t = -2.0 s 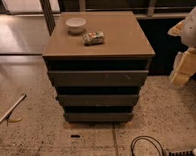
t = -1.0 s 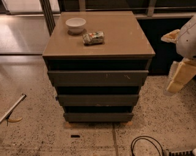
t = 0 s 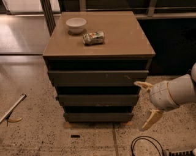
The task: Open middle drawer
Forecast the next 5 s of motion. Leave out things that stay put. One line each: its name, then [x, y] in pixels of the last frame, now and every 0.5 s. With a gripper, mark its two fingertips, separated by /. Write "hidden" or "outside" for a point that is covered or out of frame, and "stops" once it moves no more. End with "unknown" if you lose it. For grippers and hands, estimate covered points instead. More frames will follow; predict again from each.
robot gripper: [135, 83]/[142, 130] [130, 85]/[139, 131] [121, 89]/[130, 133] [105, 96]/[114, 135] [96, 100]/[100, 135] [92, 101]/[91, 134] [92, 99]/[89, 131] [89, 97]/[85, 128] [85, 96]/[82, 123] [82, 93]/[77, 119] [78, 92]/[73, 118]

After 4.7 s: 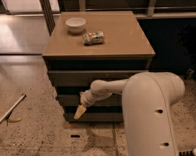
robot gripper: [80, 93]/[76, 119] [77, 91]/[72, 117] [69, 90]/[65, 116] [71, 90]/[65, 116] [72, 89]/[65, 115] [72, 89]/[65, 113] [71, 90]/[64, 113] [70, 91]/[62, 112] [69, 92]/[62, 109] [68, 94]/[62, 106] [69, 94]/[63, 109]

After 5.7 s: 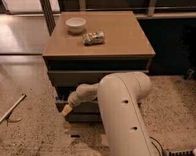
dark gray drawer: [98, 104] [98, 104] [98, 104] [98, 105] [98, 107] [98, 108] [98, 108] [98, 108] [98, 108] [98, 110] [98, 111]
robot gripper: [70, 92]/[63, 115] [70, 93]/[63, 117] [70, 96]/[63, 120] [69, 100]/[63, 118] [69, 104]/[65, 113] [67, 107]/[65, 116] [67, 107]/[65, 116] [69, 105]/[65, 122] [71, 103]/[65, 129] [70, 107]/[65, 128] [70, 112]/[67, 123]

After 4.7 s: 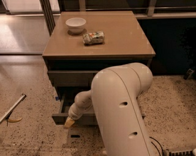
dark gray drawer: [98, 110] [98, 112] [98, 113] stops
robot gripper: [70, 108]/[65, 127] [71, 113]/[67, 125] [71, 116]/[67, 130] [72, 115]/[67, 137] [73, 115]/[67, 144] [73, 113]/[68, 144] [73, 111]/[68, 128] [73, 111]/[71, 117] [76, 108]/[74, 115] [77, 107]/[75, 114] [79, 108]/[77, 115]

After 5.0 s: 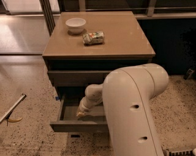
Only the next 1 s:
robot gripper: [79, 108]/[77, 115] [81, 111]/[79, 119] [82, 112]/[79, 120]

